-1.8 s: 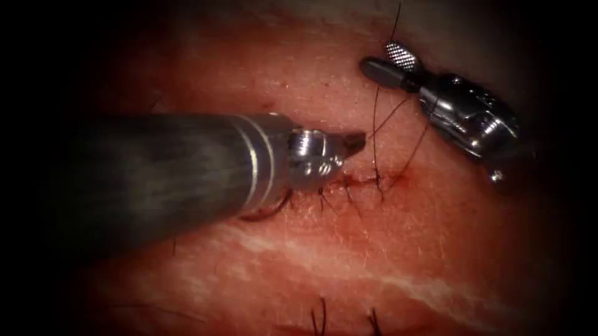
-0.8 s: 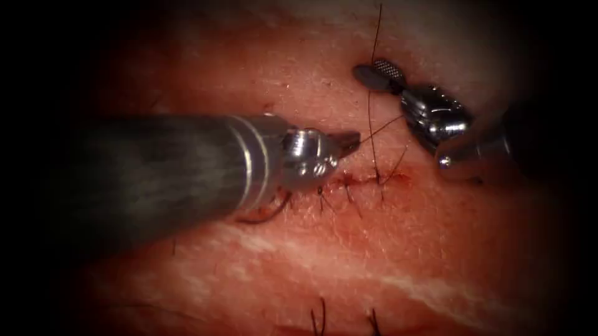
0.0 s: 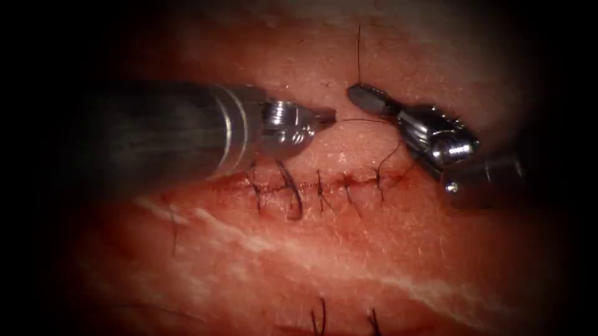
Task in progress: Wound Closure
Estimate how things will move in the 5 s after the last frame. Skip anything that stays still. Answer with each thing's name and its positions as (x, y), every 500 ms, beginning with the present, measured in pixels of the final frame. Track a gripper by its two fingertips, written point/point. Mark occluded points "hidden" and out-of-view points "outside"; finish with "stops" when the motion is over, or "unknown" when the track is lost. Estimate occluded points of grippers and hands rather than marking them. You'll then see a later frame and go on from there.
curved suture needle: (294, 192) (243, 127) (242, 81) (247, 39) (255, 19) (264, 12) (271, 7) hidden hidden hidden (284, 65)
black suture thread: (372, 126) (360, 124) (359, 127) (358, 124) (360, 126) (361, 132) (362, 136) (362, 136) (366, 138) (370, 151) (373, 165)
short black suture tail: (360, 82) (348, 134) (356, 190) (380, 219) (394, 233) (400, 245) (404, 255) (399, 259) (420, 266) (420, 273) (420, 280)
left gripper: (335, 113)/(335, 120) (311, 39)/(311, 45) outside outside outside outside outside outside outside outside outside
right gripper: (348, 92)/(352, 87) (335, 151)/(340, 144) (347, 204)/(352, 197) (372, 231)/(376, 225) (385, 244)/(389, 237) (392, 256)/(397, 249) (397, 266)/(402, 259) (392, 270)/(396, 263) (412, 269)/(439, 219) (419, 225)/(443, 173) (427, 182)/(446, 128)

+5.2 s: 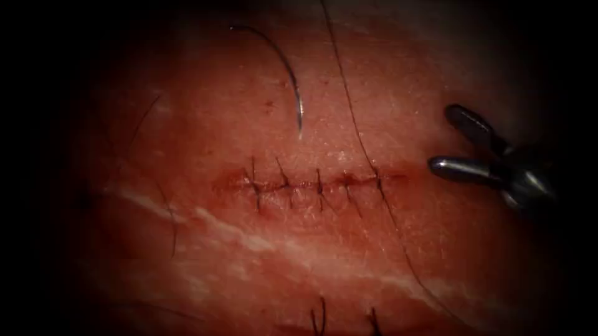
curved suture needle: (284, 65) (297, 65) (311, 64) (320, 64) (324, 66) (320, 67) (259, 77) (219, 88) (216, 98) (213, 107) (213, 107)
black suture thread: (375, 170) (374, 169) (373, 168) (372, 168) (372, 168) (378, 176) (411, 123) (381, 70) (300, 48) (219, 25) (219, 25)
left gripper: outside outside outside outside outside outside (202, 28)/(202, 37) (233, 69)/(234, 92) (286, 137)/(287, 184) (338, 204)/(340, 275) (408, 265)/(399, 304)
right gripper: (430, 164)/(448, 109) (386, 174)/(401, 120) (343, 184)/(354, 131) (315, 186)/(323, 139) (310, 179)/(315, 144) (328, 169)/(336, 125) (386, 186)/(395, 130) (424, 203)/(432, 146) (437, 209)/(446, 151) (450, 215)/(460, 157) (452, 210)/(462, 152)

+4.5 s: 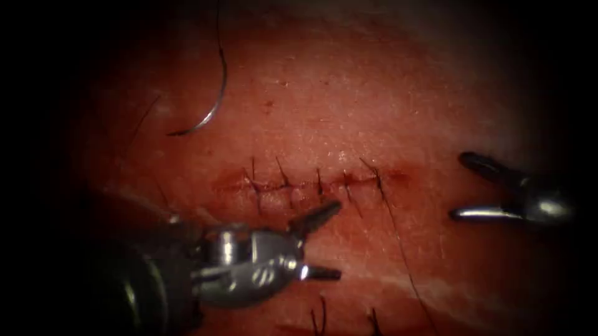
short black suture tail: (412, 282) (412, 282) (411, 282) (397, 282) (403, 280) (410, 278) (407, 278) (407, 278) (392, 278) (343, 275) (174, 217)
left gripper: (338, 204)/(340, 275) (408, 265)/(399, 304) (435, 284)/(425, 317) (448, 311)/(446, 318) (452, 310)/(450, 319) (457, 309)/(455, 319) (455, 304)/(453, 313) (455, 304)/(453, 314) (452, 304)/(450, 315) (414, 306)/(412, 317) (267, 221)/(269, 278)
right gripper: (450, 215)/(460, 157) (452, 210)/(462, 152) (449, 214)/(460, 157) (445, 216)/(455, 160) (414, 231)/(419, 175) (384, 247)/(384, 190) (353, 249)/(351, 195) (338, 245)/(337, 194) (334, 232)/(334, 217) (379, 241)/(382, 189) (444, 224)/(459, 173)

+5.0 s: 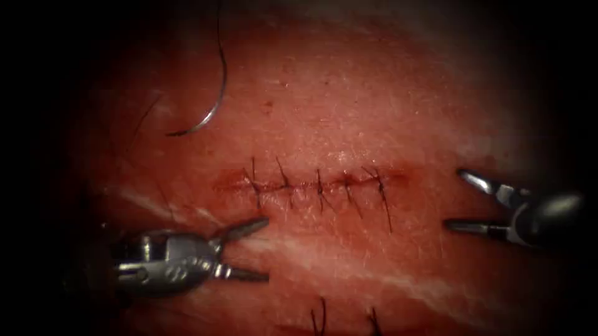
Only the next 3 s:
short black suture tail: (174, 217) (107, 203) (163, 194) stops
left gripper: (267, 221)/(269, 278) (172, 178)/(182, 272) (137, 161)/(149, 246) (111, 150)/(126, 268) (196, 146)/(206, 231) (237, 135)/(246, 212) (234, 138)/(241, 214)
right gripper: (444, 224)/(459, 173) (433, 219)/(448, 165) (421, 222)/(439, 167) (419, 217)/(441, 159) (396, 217)/(406, 149) (398, 224)/(398, 158) (413, 215)/(415, 150)

